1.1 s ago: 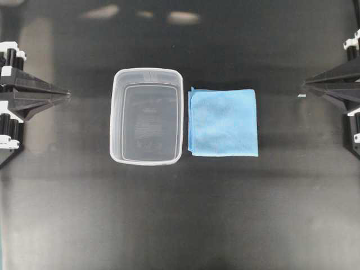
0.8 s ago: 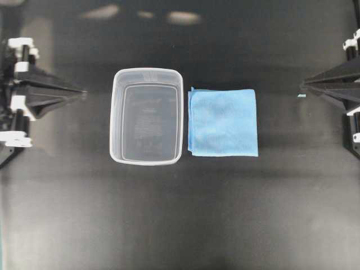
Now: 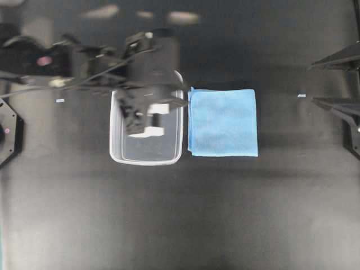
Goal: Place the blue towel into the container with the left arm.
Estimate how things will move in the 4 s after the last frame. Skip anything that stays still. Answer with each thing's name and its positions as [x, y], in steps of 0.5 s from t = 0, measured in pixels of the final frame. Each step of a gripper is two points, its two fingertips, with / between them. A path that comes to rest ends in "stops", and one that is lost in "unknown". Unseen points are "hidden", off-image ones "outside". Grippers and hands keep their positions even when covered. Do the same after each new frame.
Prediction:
blue towel: [223, 123] [223, 123] [223, 123] [214, 117] [205, 111] [190, 110] [166, 114] [151, 118] [149, 121]
left gripper: [187, 88]/[187, 103] [231, 88]/[228, 115] [220, 104]/[218, 130] [206, 104]/[205, 121] [192, 104]/[191, 113] [175, 105]/[174, 109] [153, 109]/[152, 113] [145, 105]/[143, 115] [155, 92]/[151, 115]
right gripper: [308, 68]/[312, 100] [318, 66]/[321, 102] [321, 66]/[323, 102] [325, 64]/[328, 100] [329, 63]/[333, 99] [331, 62]/[335, 98] stops

